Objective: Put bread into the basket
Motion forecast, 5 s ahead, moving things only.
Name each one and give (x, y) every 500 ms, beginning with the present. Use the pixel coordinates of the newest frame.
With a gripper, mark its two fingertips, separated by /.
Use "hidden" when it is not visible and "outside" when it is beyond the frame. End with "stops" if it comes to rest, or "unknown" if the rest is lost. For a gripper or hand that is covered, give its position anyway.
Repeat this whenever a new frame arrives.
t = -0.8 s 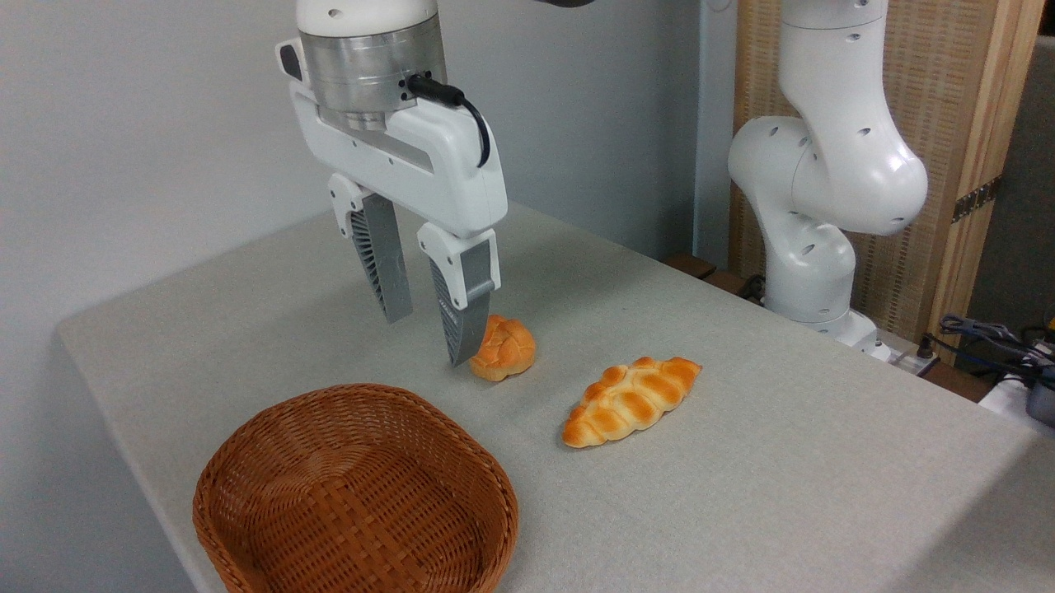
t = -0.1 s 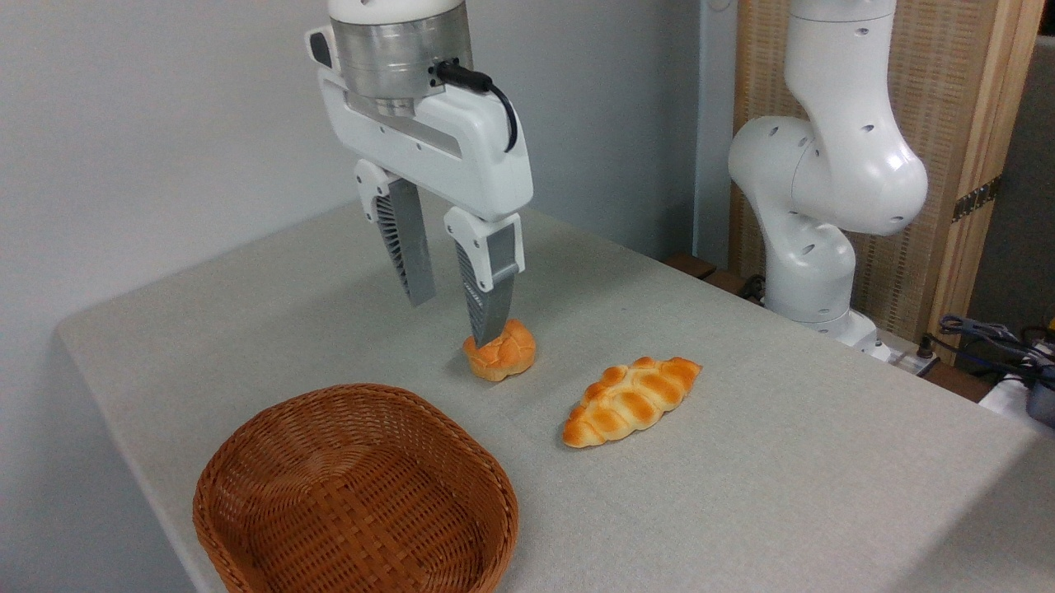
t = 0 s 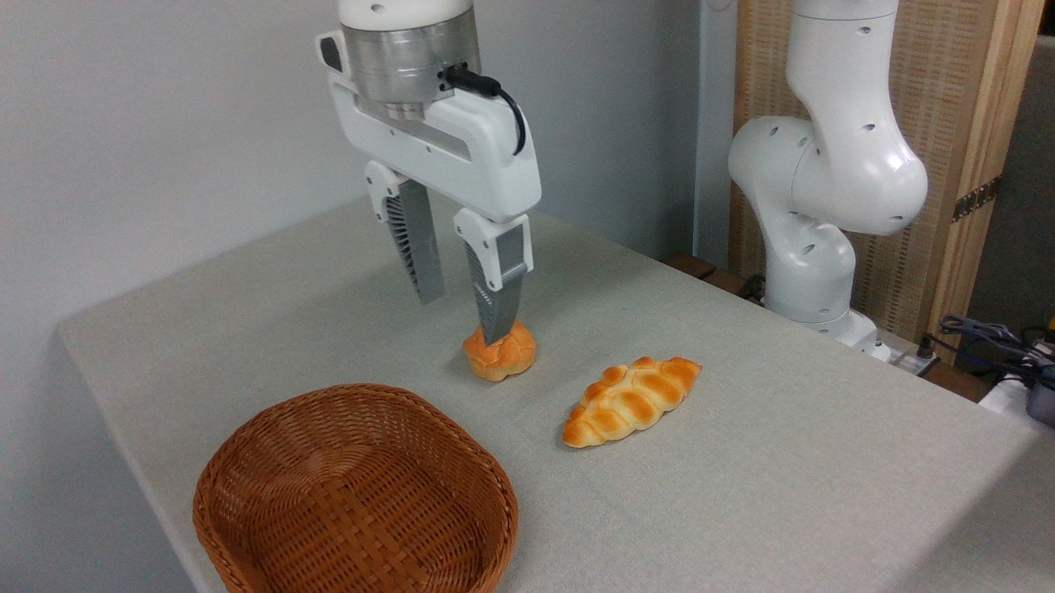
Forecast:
round knotted bread roll: (499, 349) (499, 349) (499, 349) (499, 349) (498, 348) (497, 346) (433, 316) (356, 374) (331, 408) (318, 429) (312, 447)
white gripper with gray fingers: (430, 298)/(495, 341) (462, 288)/(508, 329) (470, 311)/(507, 349) (476, 332)/(508, 367) (481, 344)/(506, 371) (487, 351)/(501, 365) (423, 321)/(436, 334) (348, 375)/(358, 391) (324, 410)/(334, 427) (313, 434)/(323, 453) (327, 401)/(350, 425)

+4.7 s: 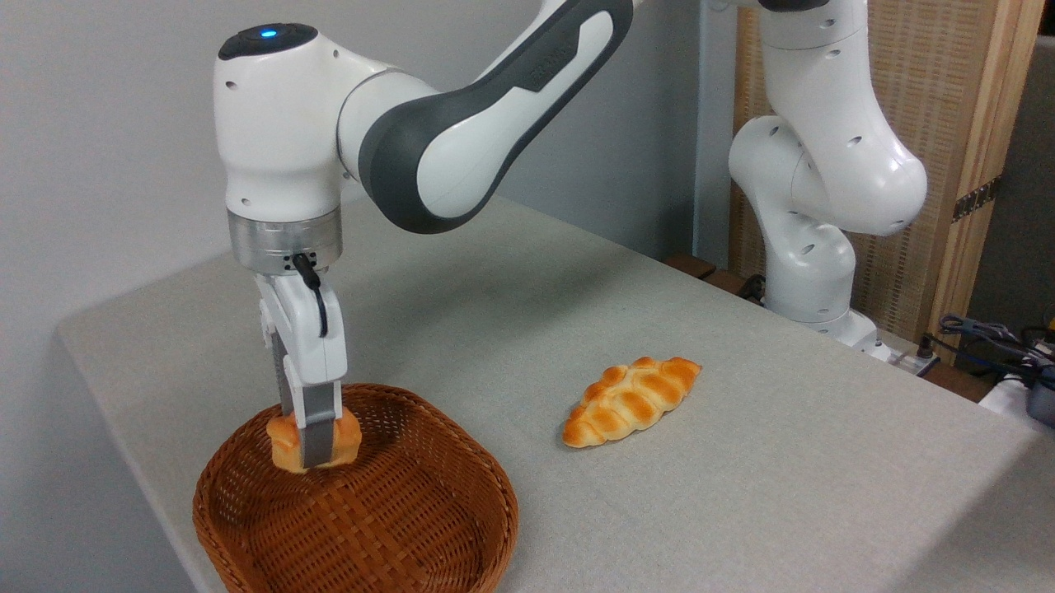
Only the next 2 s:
round knotted bread roll: (313, 438) (310, 453) (308, 467) stops
white gripper with gray fingers: (308, 443)/(318, 463) (340, 373)/(370, 400) (371, 303)/(423, 337) (386, 278)/(448, 315) (387, 282)/(453, 320)

